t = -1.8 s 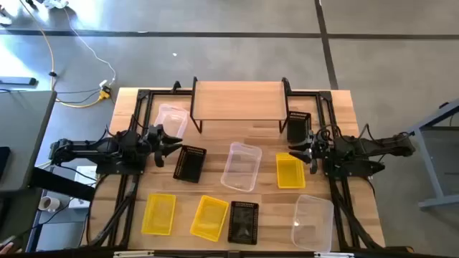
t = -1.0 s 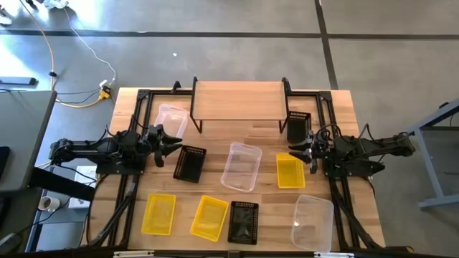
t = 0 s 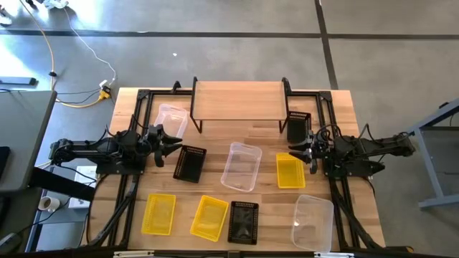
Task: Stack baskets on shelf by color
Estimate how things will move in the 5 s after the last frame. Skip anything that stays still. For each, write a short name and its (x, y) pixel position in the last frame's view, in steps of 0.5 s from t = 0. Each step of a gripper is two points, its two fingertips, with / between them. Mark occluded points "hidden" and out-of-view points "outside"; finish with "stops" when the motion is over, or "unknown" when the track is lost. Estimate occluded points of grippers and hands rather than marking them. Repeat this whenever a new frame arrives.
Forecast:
robot's left gripper: (182, 141)/(183, 146) (182, 141)/(183, 145) (182, 140)/(182, 142) (182, 139)/(181, 143) (175, 127)/(174, 133) (182, 129)/(182, 137) (188, 140)/(187, 147) (187, 163)/(186, 171) (188, 174)/(187, 182) (186, 176)/(184, 184) (184, 178)/(184, 179)

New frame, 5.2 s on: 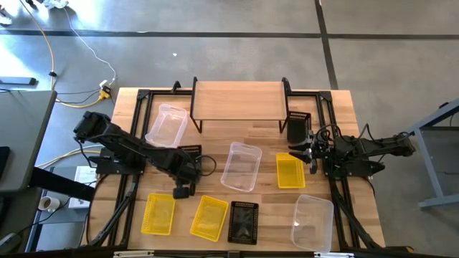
black perforated basket: (189, 163) (202, 158) (209, 110) (204, 85) (205, 95) stops
robot's left gripper: (187, 180)/(187, 180) (201, 173)/(201, 173) (210, 128)/(210, 128) (205, 105)/(205, 105) (203, 114)/(203, 114) (203, 114)/(203, 114) (203, 112)/(203, 114) (202, 109)/(202, 114) (209, 100)/(209, 106) (210, 113)/(210, 119) (217, 137)/(217, 142)
robot's right gripper: (288, 153)/(288, 149) (288, 153)/(288, 149) (288, 153)/(288, 149) (288, 153)/(288, 149) (288, 153)/(288, 149) (288, 153)/(288, 149) (288, 153)/(288, 149) (288, 153)/(288, 149) (288, 153)/(288, 149) (289, 152)/(288, 147) (294, 140)/(293, 138)

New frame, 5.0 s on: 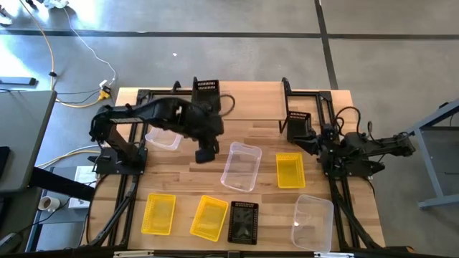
robot's left gripper: (217, 137)/(217, 142) (218, 154)/(218, 159) (208, 162)/(209, 166) (197, 156)/(197, 160) (194, 149)/(195, 153) stops
robot's right gripper: (294, 140)/(293, 138) (305, 134)/(302, 131) (295, 133)/(294, 130) (265, 147)/(265, 143) (248, 170)/(249, 166) (242, 188)/(242, 181) (241, 198)/(241, 190) (244, 193)/(245, 188) (246, 191)/(246, 191) (248, 188)/(248, 188) (254, 180)/(254, 180)

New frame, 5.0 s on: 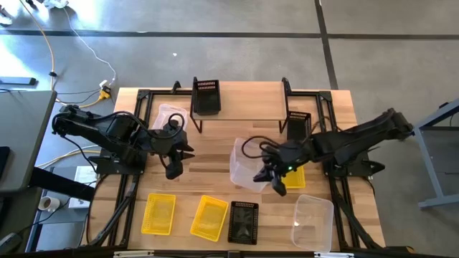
clear plastic basket: (250, 164) (253, 138) (267, 105) (270, 101) (270, 95) stops
robot's left gripper: (194, 151)/(194, 155) (193, 151)/(194, 155) (193, 151)/(194, 155) (193, 150)/(194, 155) (193, 150)/(194, 155) (193, 150)/(194, 155) (193, 150)/(194, 155) (193, 151)/(194, 155) (192, 157)/(193, 161) (179, 177)/(180, 182) (163, 197)/(164, 202)
robot's right gripper: (254, 180)/(254, 180) (262, 157)/(262, 157) (271, 130)/(271, 130) (274, 119)/(274, 119) (273, 118)/(273, 118) (274, 116)/(274, 116) (275, 115)/(275, 112) (276, 111)/(276, 107) (277, 110)/(278, 106) (274, 128)/(275, 124) (272, 143)/(273, 140)

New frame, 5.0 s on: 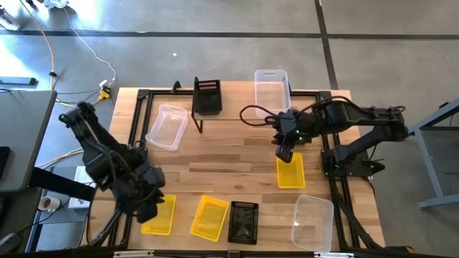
yellow plastic basket: (158, 214) (158, 214) (158, 214) (158, 214) (158, 214) (163, 213) (176, 204) (194, 178) (212, 153) (209, 150) (207, 152)
robot's left gripper: (163, 197)/(164, 202) (148, 203)/(150, 207) (143, 208)/(147, 210) (144, 208)/(148, 210) (145, 205)/(149, 207) (150, 209)/(151, 210) (166, 199)/(166, 199) (189, 171)/(189, 171) (201, 149)/(201, 149) (198, 145)/(198, 145) (196, 149)/(196, 149)
robot's right gripper: (272, 143)/(273, 140) (268, 151)/(269, 147) (268, 151)/(269, 147) (268, 151)/(269, 148) (268, 152)/(269, 148) (268, 153)/(269, 150) (266, 160)/(265, 156) (260, 169)/(258, 164) (252, 167)/(250, 162) (232, 174)/(230, 167) (222, 185)/(219, 179)

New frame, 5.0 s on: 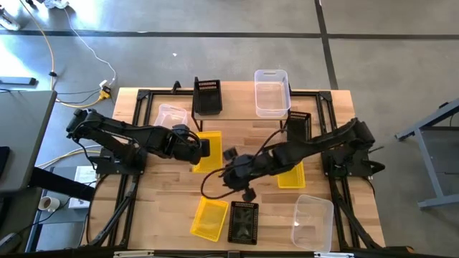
yellow plastic basket: (207, 152) (209, 158) (217, 153) (221, 151) (223, 149) (227, 153) (235, 156) (238, 130) (240, 98) stops
robot's left gripper: (196, 149)/(196, 149) (198, 153)/(198, 153) (206, 150)/(206, 150) (210, 148)/(210, 148) (211, 148)/(212, 148) (209, 151)/(214, 152) (205, 139)/(209, 141) (198, 125)/(201, 127) stops
robot's right gripper: (222, 185)/(219, 179) (214, 182)/(212, 176) (219, 177)/(217, 171) (225, 172)/(224, 166) (226, 167)/(226, 167) (231, 169)/(231, 169) (238, 174)/(238, 174) (242, 152)/(242, 152) (242, 115)/(242, 115) stops

